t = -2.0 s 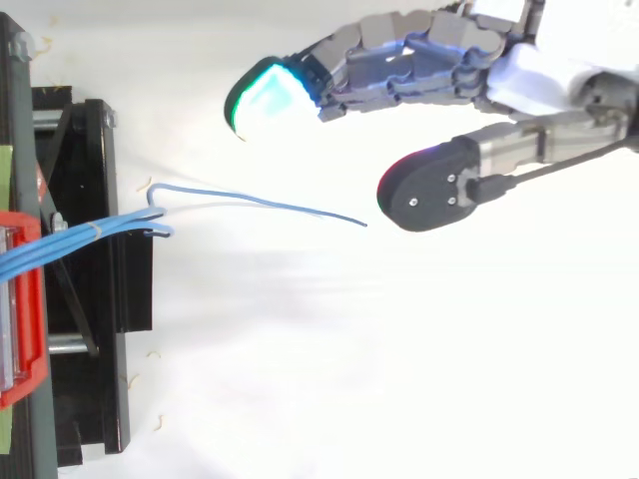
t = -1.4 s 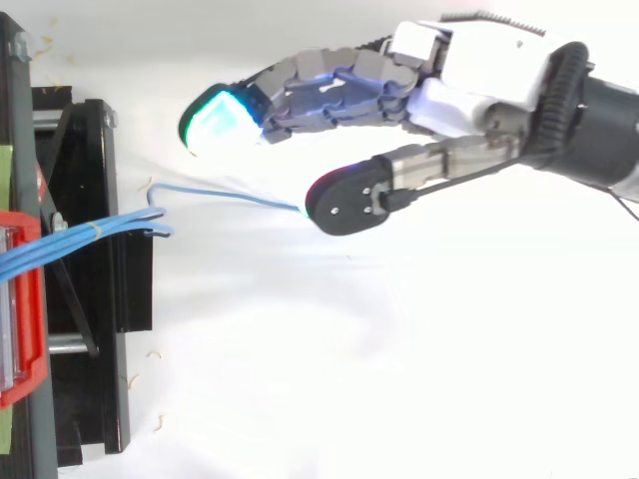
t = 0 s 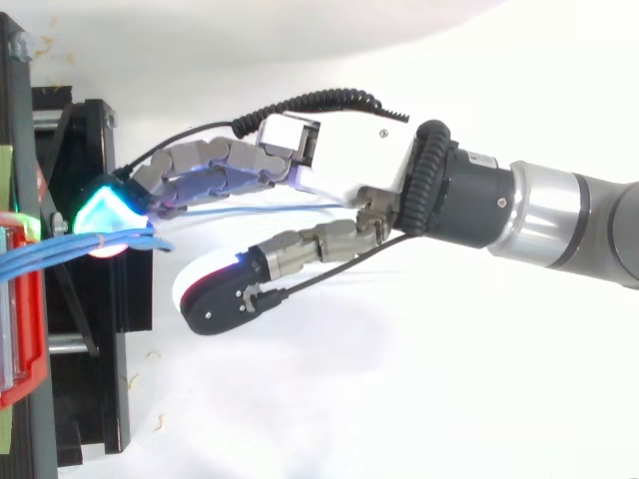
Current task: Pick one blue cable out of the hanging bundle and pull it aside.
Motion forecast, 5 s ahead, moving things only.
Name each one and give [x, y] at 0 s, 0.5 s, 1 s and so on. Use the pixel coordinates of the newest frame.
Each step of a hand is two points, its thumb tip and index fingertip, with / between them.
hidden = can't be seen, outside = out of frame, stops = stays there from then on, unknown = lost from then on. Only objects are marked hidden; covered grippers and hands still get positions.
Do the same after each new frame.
blue cable: [104, 241] [104, 246] [104, 244] [108, 244] [115, 245] [121, 246] [127, 245] [136, 249] [141, 251] [145, 259] [145, 259]
blue cable: [100, 237] [100, 242] [101, 240] [106, 240] [113, 241] [119, 242] [125, 241] [133, 245] [139, 248] [143, 254] [143, 254]
blue cable: [160, 223] [162, 238] [163, 239] [166, 239] [171, 237] [175, 237] [179, 238] [181, 242] [180, 247] [182, 261] [182, 261]
five-fingered robot hand: [183, 305]/[94, 245] [181, 315]/[102, 258] [170, 304]/[106, 256] [162, 303]/[111, 259] [157, 308]/[115, 267] [150, 312]/[115, 272] [147, 315]/[111, 273] [156, 314]/[118, 276] [151, 298]/[124, 278] [178, 329]/[116, 284] [151, 309]/[119, 283]

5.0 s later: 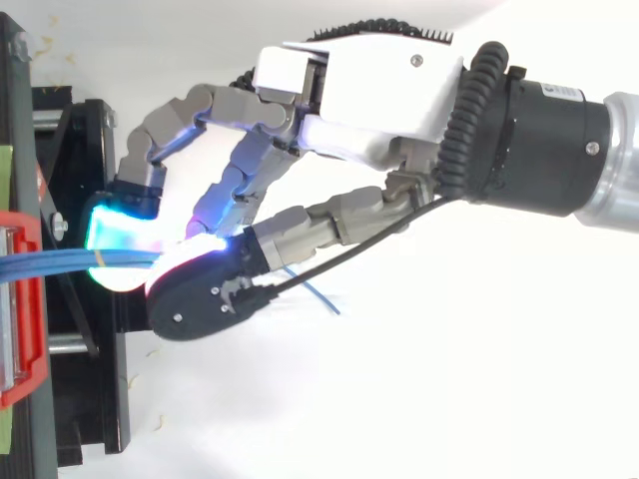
blue cable: [145, 259] [145, 263] [157, 284] [150, 297] [138, 307] [137, 305] [136, 303] [135, 299] [135, 289] [138, 278] [144, 270]
blue cable: [143, 254] [145, 259] [157, 280] [150, 293] [138, 303] [137, 302] [136, 300] [135, 296] [135, 286] [138, 275] [144, 268]
blue cable: [182, 261] [180, 271] [180, 294] [166, 308] [150, 319] [148, 317] [146, 314] [145, 310] [145, 299] [147, 287] [149, 280]
five-fingered robot hand: [151, 309]/[119, 283] [169, 322]/[127, 286] [191, 345]/[152, 307] [173, 366]/[139, 323] [144, 386]/[117, 337] [136, 383]/[112, 338] [129, 380]/[107, 339] [122, 373]/[103, 338] [119, 353]/[103, 329] [130, 340]/[100, 319] [155, 349]/[108, 311]

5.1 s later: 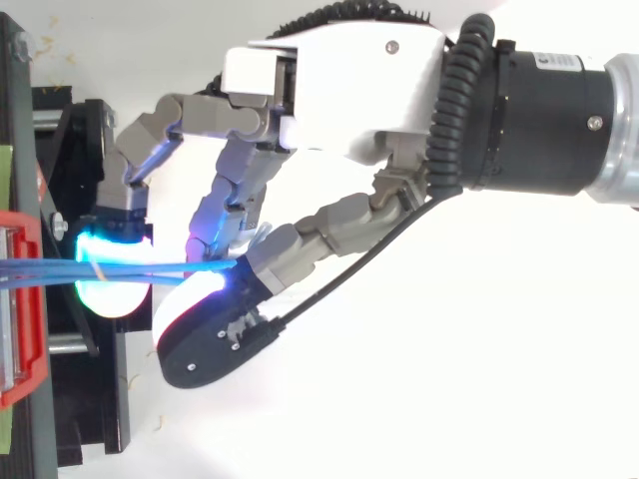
blue cable: [145, 269] [145, 266] [150, 263] [153, 261] [158, 260] [162, 261] [165, 259] [150, 272] [153, 269] [159, 271] [165, 277]
blue cable: [145, 267] [145, 262] [150, 258] [153, 253] [158, 251] [162, 251] [165, 250] [155, 259] [160, 257] [168, 261] [175, 269]
blue cable: [150, 279] [148, 275] [148, 273] [150, 272] [152, 269] [152, 270] [152, 269] [135, 280] [132, 280] [132, 288] [135, 300]
five-fingered robot hand: [161, 353]/[112, 309] [122, 311]/[108, 306] [133, 320]/[115, 299] [161, 342]/[118, 295] [157, 337]/[119, 292] [146, 323]/[118, 292] [153, 315]/[133, 290] [171, 337]/[152, 304] [191, 345]/[165, 303] [213, 356]/[182, 308] [217, 355]/[194, 315]

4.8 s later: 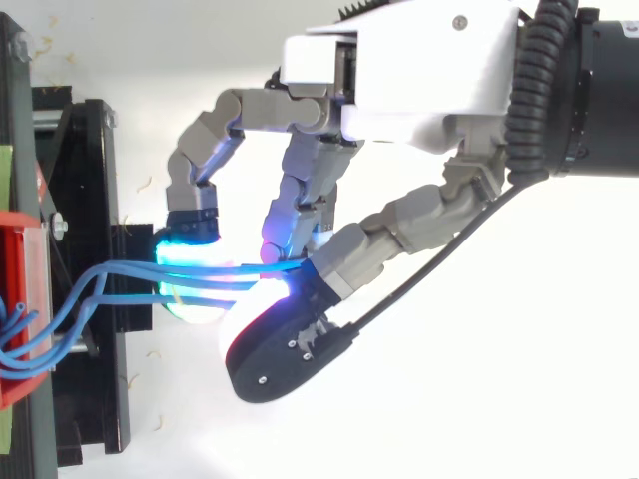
blue cable: [165, 278] [165, 275] [166, 276] [168, 275] [171, 268] [175, 264] [175, 256] [178, 236] [181, 226] [184, 216] [195, 206]
blue cable: [175, 269] [175, 267] [176, 267] [178, 266] [180, 259] [183, 256] [183, 248] [185, 228] [188, 227] [192, 226] [204, 236]
blue cable: [135, 299] [135, 300] [129, 330] [126, 362] [130, 390] [127, 383] [113, 346] [125, 354] [130, 346] [136, 338] [138, 334]
five-fingered robot hand: [228, 366]/[195, 315] [202, 338]/[194, 313] [228, 349]/[194, 314] [250, 360]/[195, 313] [240, 355]/[201, 305] [214, 319]/[203, 302] [229, 330]/[206, 296] [210, 277]/[212, 276] [220, 276]/[216, 269] [230, 275]/[220, 262] [236, 225]/[215, 247]

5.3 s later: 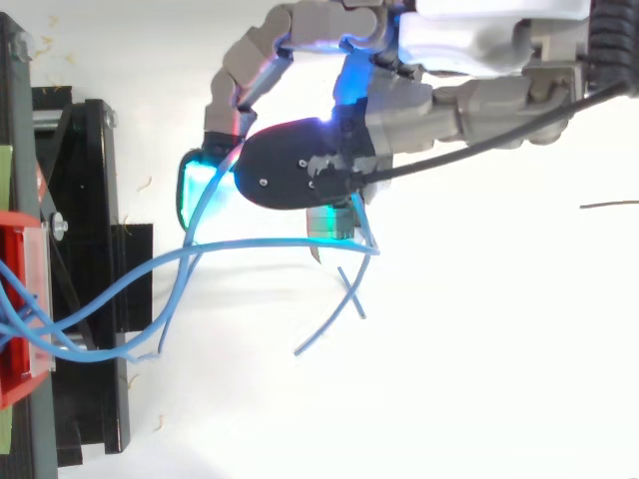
blue cable: [206, 200] [195, 196] [177, 183] [158, 166] [151, 158] [154, 156] [158, 155] [163, 155] [180, 153] [204, 150] [226, 154]
blue cable: [215, 246] [207, 256] [206, 240] [209, 216] [212, 205] [217, 203] [219, 201] [217, 199] [220, 190] [229, 179] [237, 186]
five-fingered robot hand: [238, 176]/[208, 235] [251, 259]/[215, 245] [231, 204]/[211, 222] [202, 112]/[203, 190] [200, 86]/[207, 174] [216, 102]/[219, 171] [225, 107]/[226, 168] [222, 95]/[227, 166] [241, 101]/[242, 157] [274, 124]/[265, 147] [285, 131]/[280, 153]

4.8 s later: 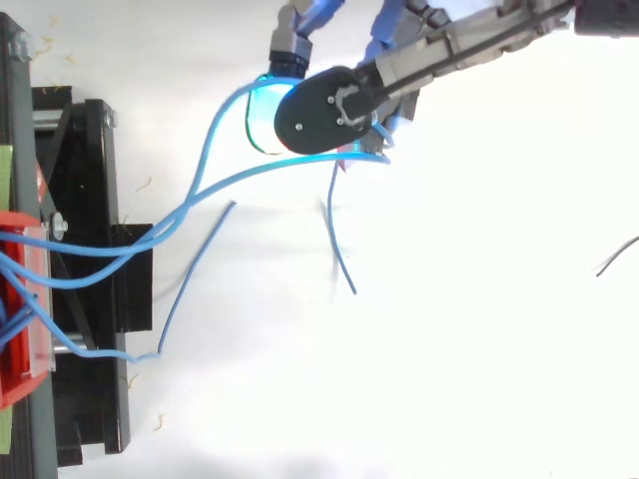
blue cable: [208, 150] [253, 161] [278, 165] [254, 195] [244, 223] [242, 249] [239, 257] [235, 252] [238, 254] [239, 254] [259, 277]
blue cable: [232, 180] [245, 196] [260, 174] [249, 196] [238, 221] [226, 248] [224, 262] [229, 269] [231, 270] [232, 270] [246, 278]
five-fingered robot hand: [277, 127]/[269, 149] [299, 137]/[297, 160] [349, 108]/[359, 133] [312, 138]/[315, 157] [297, 175]/[296, 184] [298, 216]/[294, 214] [311, 245]/[289, 226] [330, 265]/[283, 226] [318, 254]/[287, 231] [311, 246]/[293, 233] [323, 259]/[314, 254]

